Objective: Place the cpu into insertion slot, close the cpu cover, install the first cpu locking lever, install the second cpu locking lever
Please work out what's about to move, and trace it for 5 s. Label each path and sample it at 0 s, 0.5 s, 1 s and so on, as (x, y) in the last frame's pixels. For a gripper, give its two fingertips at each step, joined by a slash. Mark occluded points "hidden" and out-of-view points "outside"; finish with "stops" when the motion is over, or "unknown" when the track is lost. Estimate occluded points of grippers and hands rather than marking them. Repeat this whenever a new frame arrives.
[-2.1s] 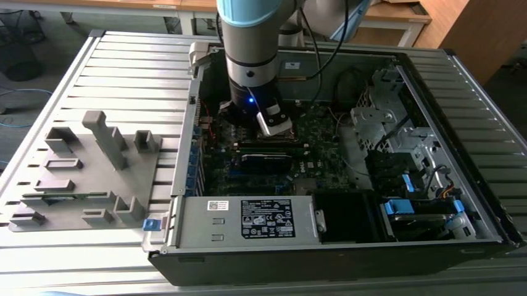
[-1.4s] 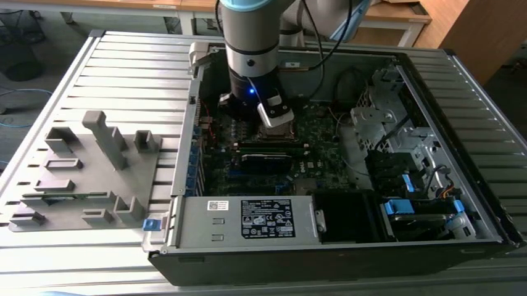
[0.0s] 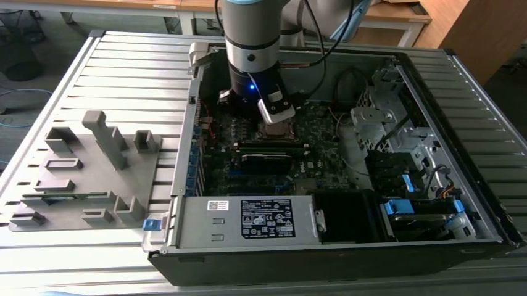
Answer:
gripper: (258, 126)/(258, 126) (259, 126)/(259, 126) (263, 126)/(263, 126) (265, 127)/(265, 127) (267, 127)/(267, 127) (271, 127)/(271, 127) (275, 126)/(275, 126) (278, 124)/(277, 124) (279, 122)/(279, 122) stops

